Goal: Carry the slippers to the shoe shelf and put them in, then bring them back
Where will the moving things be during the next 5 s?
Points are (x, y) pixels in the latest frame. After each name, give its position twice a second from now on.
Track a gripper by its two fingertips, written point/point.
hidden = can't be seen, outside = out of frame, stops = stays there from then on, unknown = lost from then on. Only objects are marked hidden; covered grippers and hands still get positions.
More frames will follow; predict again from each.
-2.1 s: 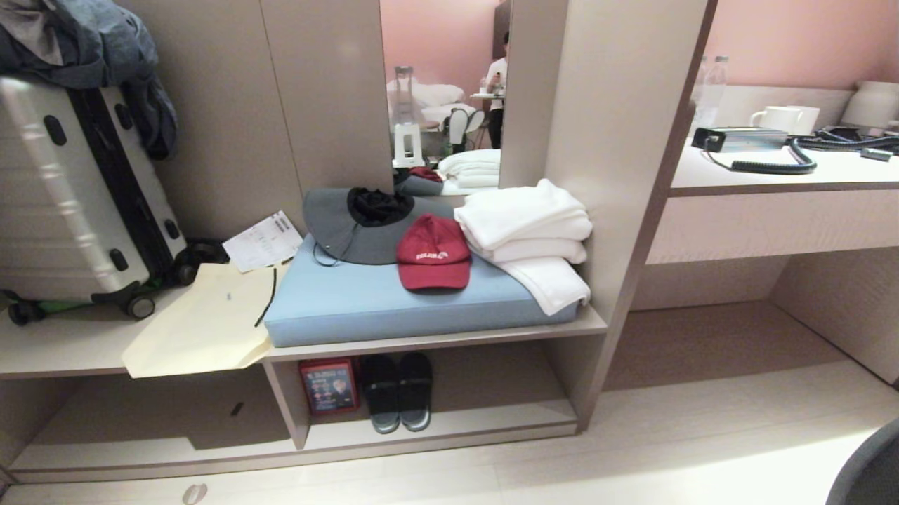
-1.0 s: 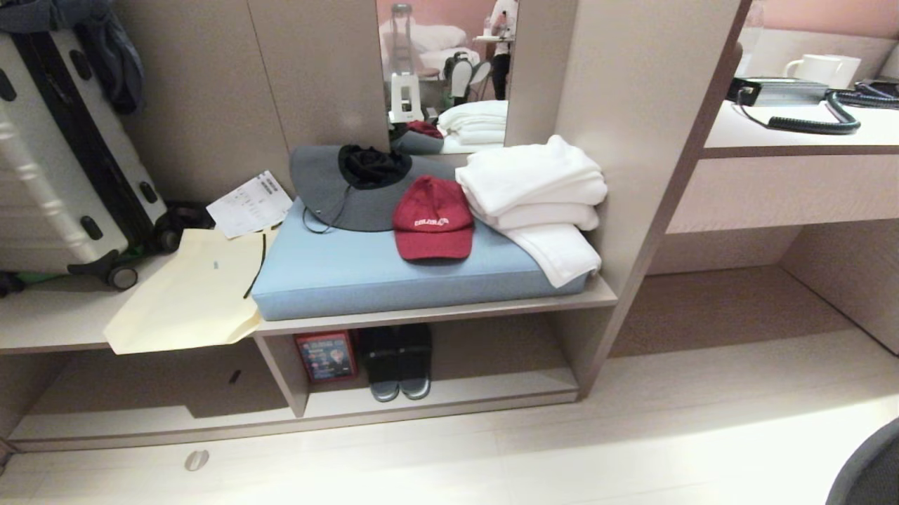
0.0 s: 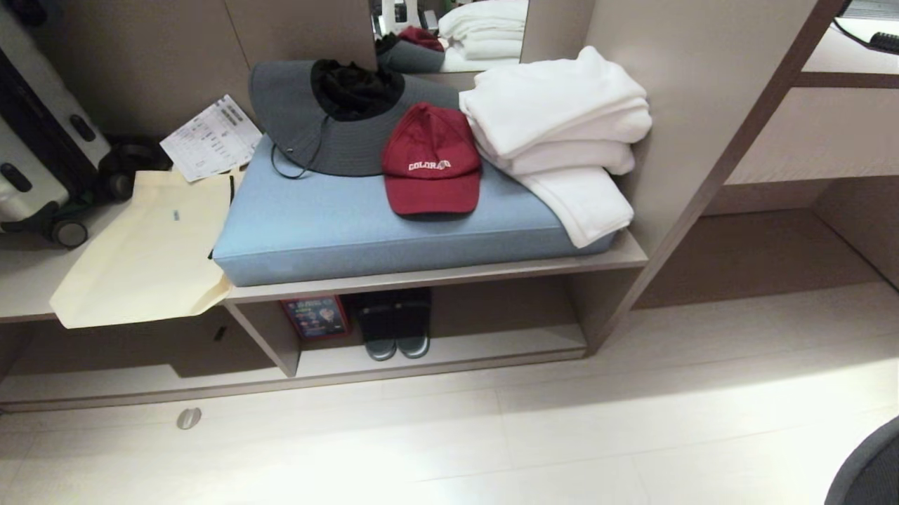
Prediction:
pair of black slippers: (872, 473) (872, 471) (871, 471) (871, 471) (871, 470) (871, 470) (871, 470) (870, 470) (868, 468) (872, 430) (837, 363)
robot's right gripper: outside outside outside outside outside outside outside outside outside outside (851, 337)/(854, 335)

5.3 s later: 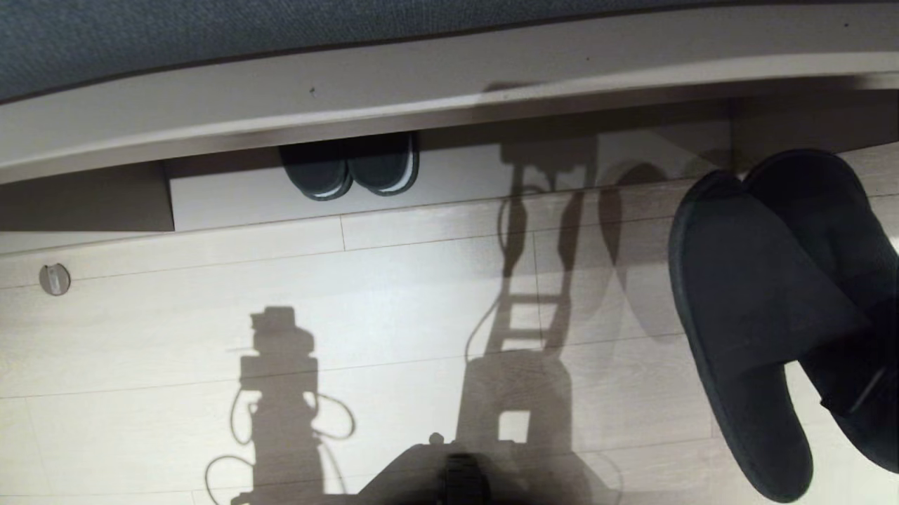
pair of black slippers: (801, 311) (743, 246) (697, 204) (653, 165) (620, 139) (602, 133) (594, 134) (601, 143) (615, 145) (621, 144) (625, 144)
robot's right gripper: (767, 291)/(770, 290) (716, 236)/(719, 235) (684, 175)/(687, 174) (647, 125)/(650, 124) (624, 90)/(626, 89) (600, 97)/(612, 94) (583, 105)/(623, 97) (583, 117)/(637, 106) (592, 117)/(656, 102) (589, 131)/(656, 117) (594, 162)/(663, 144)

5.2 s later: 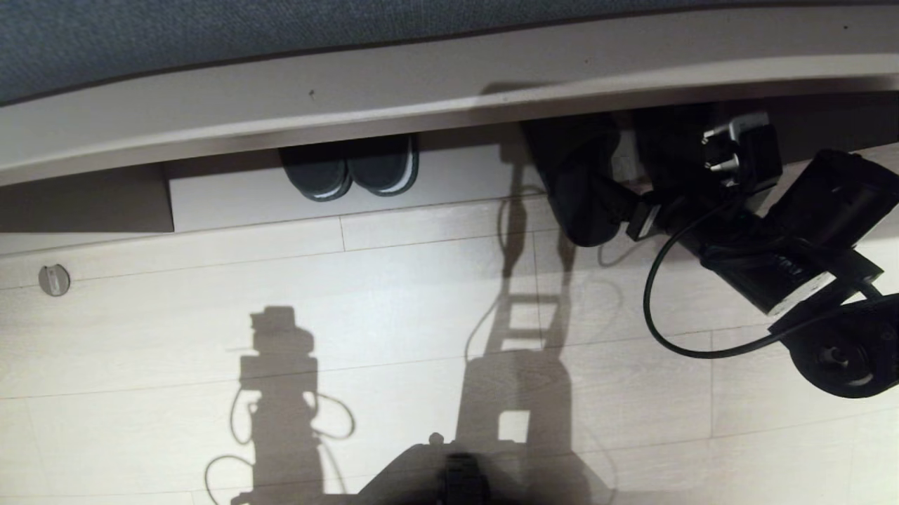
pair of black slippers: (627, 144) (627, 144) (632, 135) (638, 123) stops
robot's right gripper: (597, 170)/(655, 153) (587, 145)/(589, 144) (592, 104)/(594, 104) (613, 82)/(615, 81) (614, 82)/(616, 83) (615, 102)/(618, 102) (626, 127)/(628, 127) (671, 188)/(673, 188) (859, 244)/(862, 243) outside outside

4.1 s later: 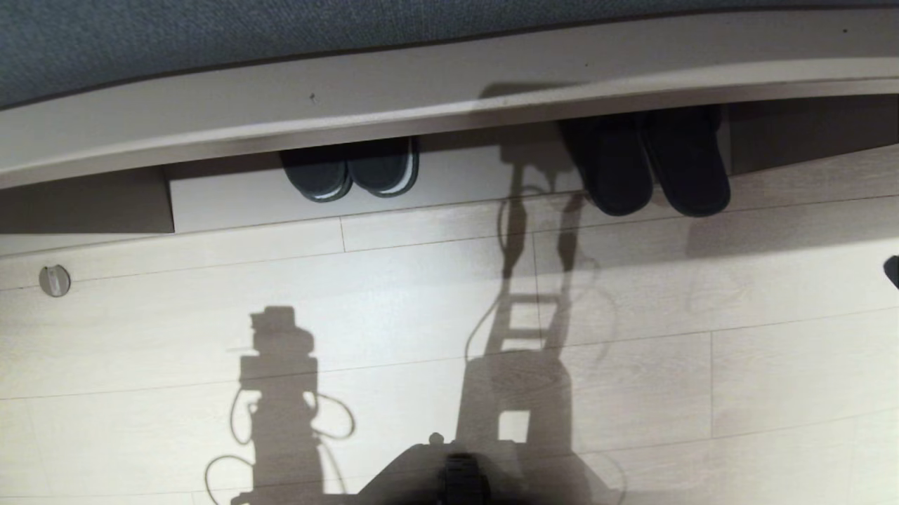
robot's right gripper: (891, 258)/(894, 258) outside outside outside outside outside outside outside (776, 219)/(800, 216) (664, 161)/(720, 153) (625, 131)/(693, 120)

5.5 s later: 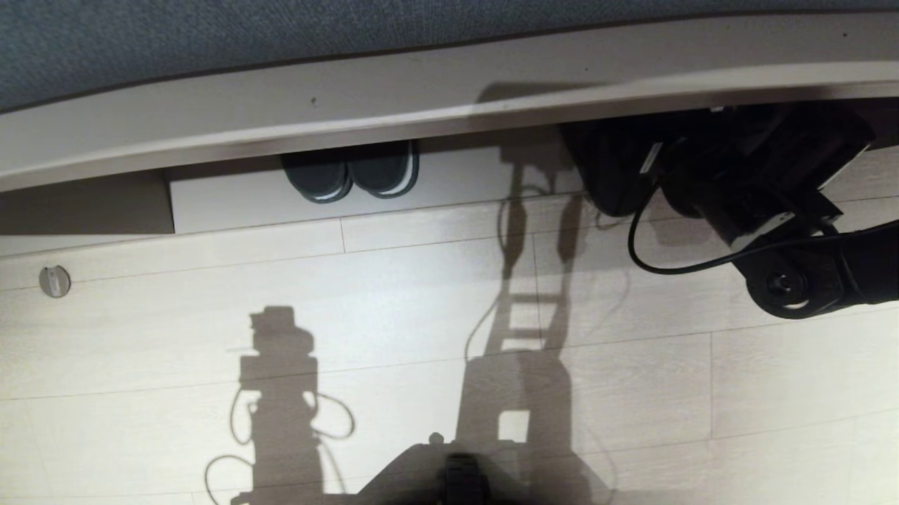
pair of black slippers: (643, 126) (643, 126) (642, 131) (669, 166) (781, 253) (851, 347) (862, 419) (844, 468) stops
robot's right gripper: (613, 110)/(684, 99) (608, 78)/(664, 71) (622, 77)/(625, 76) (631, 114)/(634, 114) (720, 201)/(723, 200) outside outside outside stops

